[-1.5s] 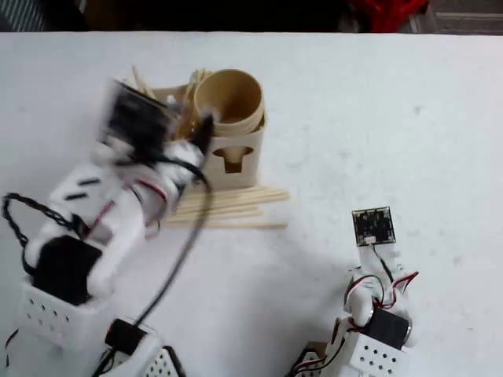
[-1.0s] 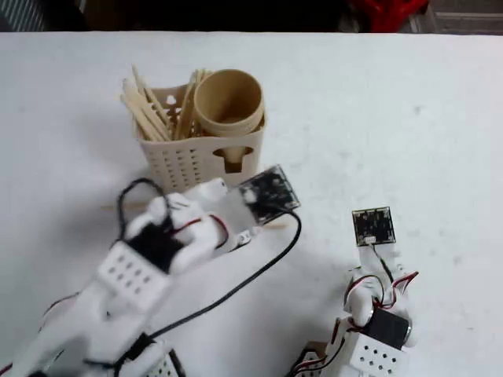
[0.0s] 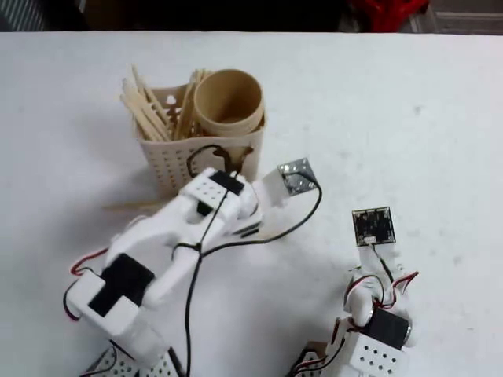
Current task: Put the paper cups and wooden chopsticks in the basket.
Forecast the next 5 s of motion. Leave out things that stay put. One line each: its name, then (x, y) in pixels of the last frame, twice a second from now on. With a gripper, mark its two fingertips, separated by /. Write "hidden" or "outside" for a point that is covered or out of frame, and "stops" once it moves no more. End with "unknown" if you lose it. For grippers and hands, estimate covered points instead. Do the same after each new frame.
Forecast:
wooden chopstick: (214, 225) (214, 225) (214, 225) (209, 216) (200, 203) (155, 113) (136, 66) (156, 82) (158, 128) stops
left gripper: (228, 215)/(233, 232) (230, 218)/(233, 231) (231, 220)/(233, 229) (230, 209)/(233, 215) (228, 187)/(232, 193) (170, 70)/(179, 73) (139, 5)/(152, 3) (147, 19)/(165, 10) (168, 100)/(190, 106) (190, 176)/(208, 191) (201, 212)/(212, 227)

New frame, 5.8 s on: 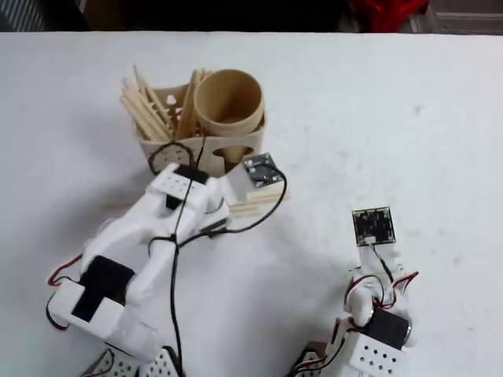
wooden chopstick: (189, 218) (189, 218) (189, 218) (187, 234) (211, 171) (174, 67) (152, 67) hidden hidden (157, 141) (157, 141)
left gripper: (196, 210)/(203, 225) (196, 213)/(200, 225) (199, 215)/(200, 221) (200, 230)/(202, 236) (229, 148)/(235, 153) (179, 26)/(190, 30) (149, 16)/(161, 14) (162, 50)/(183, 51) (177, 101)/(202, 108) (183, 201)/(199, 219) (126, 208)/(144, 220)

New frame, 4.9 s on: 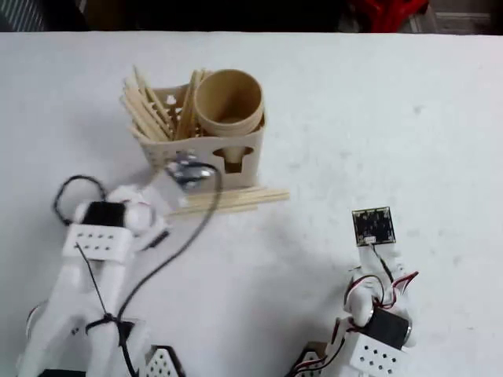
wooden chopstick: (158, 130) (158, 130) (158, 130) (158, 130) (158, 130) (167, 143) stops
wooden chopstick: (157, 141) (157, 141) (157, 141) (157, 141) (157, 141) (167, 154) stops
bundle of wooden chopsticks: (201, 203) (201, 203) (201, 203) (201, 203) (203, 210) (205, 223) stops
beige plastic basket: (201, 140) (201, 140) (201, 140) (201, 140) (201, 140) (211, 147) stops
stack of brown paper cups: (229, 112) (229, 112) (229, 112) (229, 112) (229, 112) (240, 118) stops
left gripper: (135, 209)/(152, 223) (88, 203)/(108, 208) (99, 199)/(119, 203) (109, 195)/(130, 197) (116, 214)/(128, 216) (118, 242)/(127, 245) (102, 215)/(111, 218) (81, 175)/(92, 176) (105, 197)/(114, 200) (129, 229)/(137, 231) (126, 248)/(133, 250)

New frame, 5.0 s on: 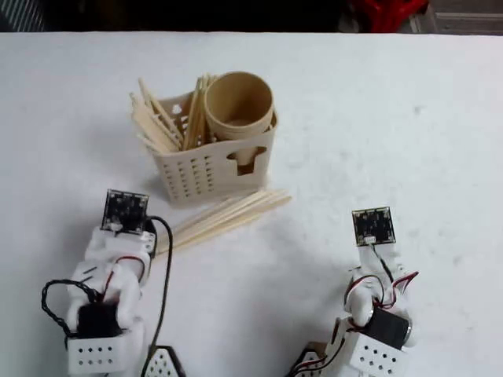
left gripper: (126, 248)/(133, 250) (128, 254)/(135, 256) (130, 259)/(137, 261) stops

